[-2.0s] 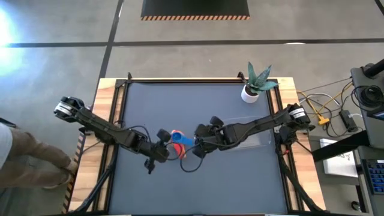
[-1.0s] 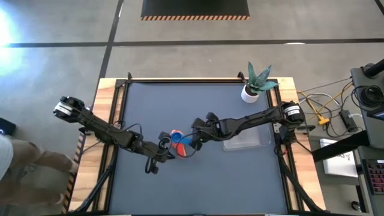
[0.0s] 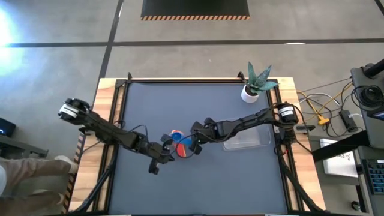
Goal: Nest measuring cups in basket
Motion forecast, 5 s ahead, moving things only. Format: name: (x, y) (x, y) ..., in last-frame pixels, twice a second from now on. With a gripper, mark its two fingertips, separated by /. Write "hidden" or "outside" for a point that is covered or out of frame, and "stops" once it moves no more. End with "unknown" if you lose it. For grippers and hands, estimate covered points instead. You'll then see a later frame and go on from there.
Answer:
robot's left gripper: (174, 160)/(174, 160) (183, 154)/(183, 154) (190, 148)/(190, 148) (188, 149)/(188, 149) (180, 143)/(180, 143) (167, 129)/(167, 129) (161, 125)/(161, 125) stops
robot's right gripper: (195, 135)/(195, 135) (194, 137)/(194, 136) (194, 138)/(194, 138) (198, 136)/(198, 136) (193, 134)/(194, 132) (188, 144)/(193, 133) (187, 144)/(194, 132) (187, 145)/(191, 136) (189, 143)/(190, 138) stops

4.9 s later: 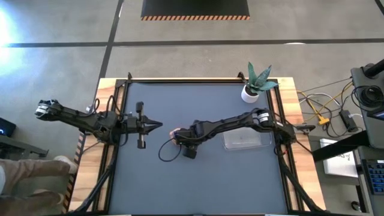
blue measuring cup: hidden (184, 134) (205, 134) (225, 133) (242, 132) (242, 134) stops
nested coral and orange measuring cups: (179, 136) (180, 134) (200, 133) (219, 133) (235, 133) (236, 135) stops
robot's left gripper: (163, 124)/(163, 124) (163, 124)/(163, 124) (163, 124)/(163, 124) (165, 125)/(165, 125) (169, 125)/(169, 125) (170, 125)/(170, 125) (170, 125)/(170, 125) (156, 119)/(156, 119) (155, 112)/(155, 112) (150, 95)/(150, 95) (145, 94)/(145, 94)
robot's right gripper: (191, 143)/(192, 139) (193, 140)/(194, 136) (213, 138)/(215, 134) (242, 135)/(243, 131) (245, 139)/(246, 135) (246, 141)/(247, 136) (247, 141)/(250, 132) (238, 127)/(238, 125) (263, 118)/(263, 118) (268, 126)/(268, 126) (255, 134)/(255, 134)

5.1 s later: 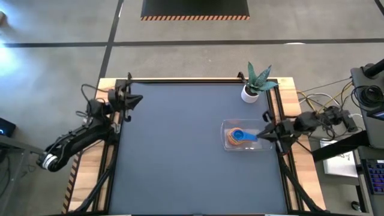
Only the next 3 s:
robot's right gripper: (254, 137)/(254, 137) (247, 141)/(247, 141) stops

